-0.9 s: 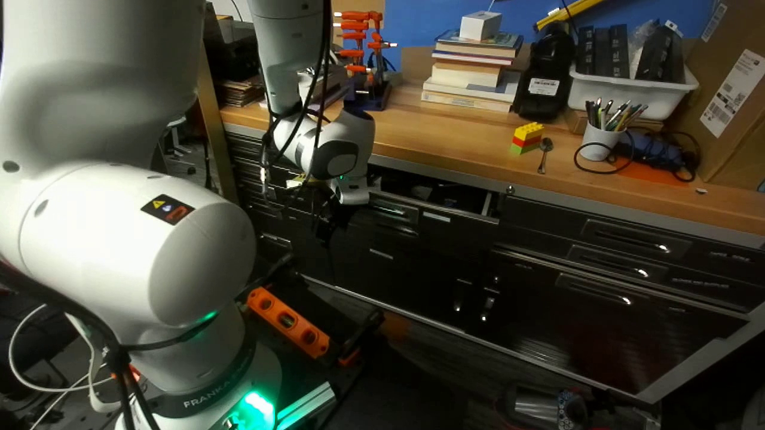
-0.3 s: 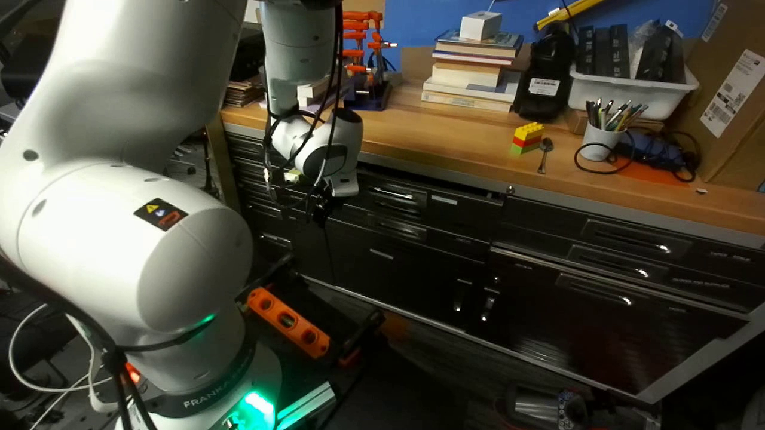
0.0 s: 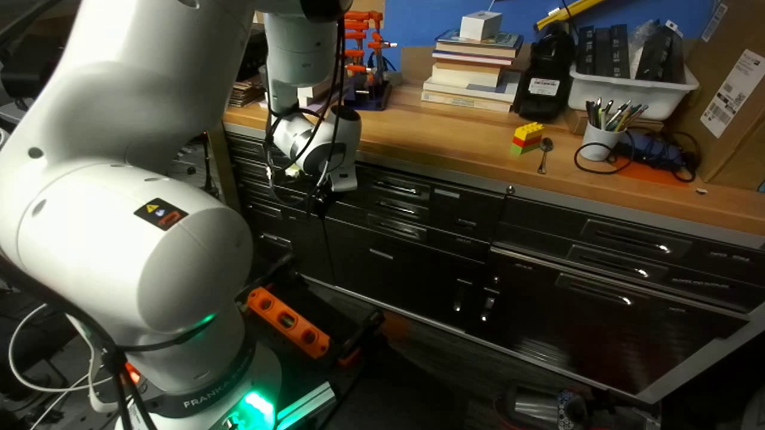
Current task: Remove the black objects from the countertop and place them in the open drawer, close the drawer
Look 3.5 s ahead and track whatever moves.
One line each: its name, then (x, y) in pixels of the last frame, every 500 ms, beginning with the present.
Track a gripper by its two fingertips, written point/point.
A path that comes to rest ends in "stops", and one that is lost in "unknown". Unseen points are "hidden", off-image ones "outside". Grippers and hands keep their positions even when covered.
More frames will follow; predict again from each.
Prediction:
gripper: (322, 218)/(336, 201) (321, 216)/(335, 199) (342, 231)/(354, 212) (362, 226)/(367, 205) (374, 183)/(364, 162) (359, 134)/(330, 115) (329, 96)/(283, 74) (301, 71)/(246, 48)

